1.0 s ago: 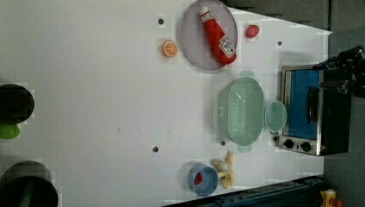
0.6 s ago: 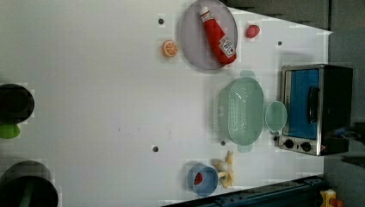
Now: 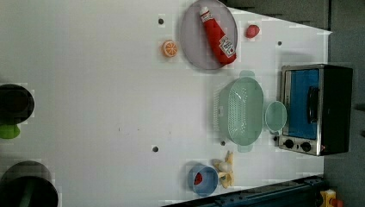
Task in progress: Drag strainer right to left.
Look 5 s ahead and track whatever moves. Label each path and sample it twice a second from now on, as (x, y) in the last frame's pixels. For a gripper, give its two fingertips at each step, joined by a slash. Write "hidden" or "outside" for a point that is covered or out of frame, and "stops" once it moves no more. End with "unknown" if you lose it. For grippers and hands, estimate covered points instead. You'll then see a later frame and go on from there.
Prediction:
green oval strainer: (240, 112) (240, 112) (240, 112) (240, 112) (239, 112) (236, 111) (216, 110) (201, 111) (188, 111) (172, 115) (161, 112)
black robot gripper: outside (253, 100)/(263, 122) (245, 92)/(252, 116) (237, 89)/(239, 114) (232, 94)/(233, 117) (226, 97)/(225, 121) (204, 100)/(205, 125) (187, 100)/(189, 126) (172, 98)/(175, 124) (154, 99)/(158, 125) (139, 98)/(143, 126)

